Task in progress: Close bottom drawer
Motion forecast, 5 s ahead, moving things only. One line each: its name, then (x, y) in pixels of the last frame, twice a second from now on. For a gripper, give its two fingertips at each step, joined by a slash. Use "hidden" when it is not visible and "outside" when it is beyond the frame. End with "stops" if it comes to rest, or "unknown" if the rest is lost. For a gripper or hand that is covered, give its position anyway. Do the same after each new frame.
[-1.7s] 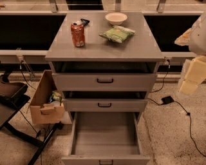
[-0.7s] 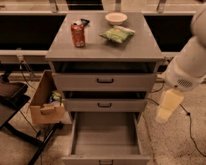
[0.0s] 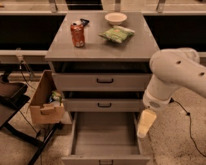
robot gripper with yellow fingers: (141, 137)/(139, 133) (135, 140)/(132, 136) (131, 149)/(129, 146) (130, 160)/(129, 157) outside outside outside outside outside outside outside

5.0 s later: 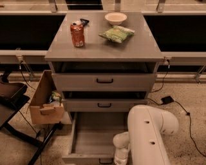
gray drawer with black handle: (105, 139) (105, 138) (105, 137) (105, 136) (105, 135) (105, 134) (105, 131) (105, 129) stops
robot gripper with yellow fingers: outside outside outside (115, 164)/(114, 161) (115, 163)/(114, 161) (115, 163)/(113, 161) (114, 164)/(112, 163) (113, 164)/(111, 164) (114, 163)/(113, 162) (116, 161)/(115, 159) (119, 159)/(117, 157)

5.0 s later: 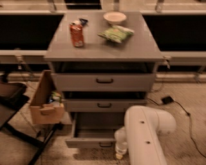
gray drawer with black handle: (105, 128) (105, 123) (105, 120) (105, 118) (105, 117) (105, 116) stops
robot gripper with yellow fingers: (119, 159)/(117, 157) (119, 156)/(118, 153) (119, 149)/(118, 147) (119, 141)/(117, 139) (118, 133)/(117, 131) (118, 137)/(117, 134) (117, 141)/(117, 137) (117, 141)/(117, 138) (117, 136)/(116, 133) (117, 131)/(115, 129) (116, 127)/(114, 124)

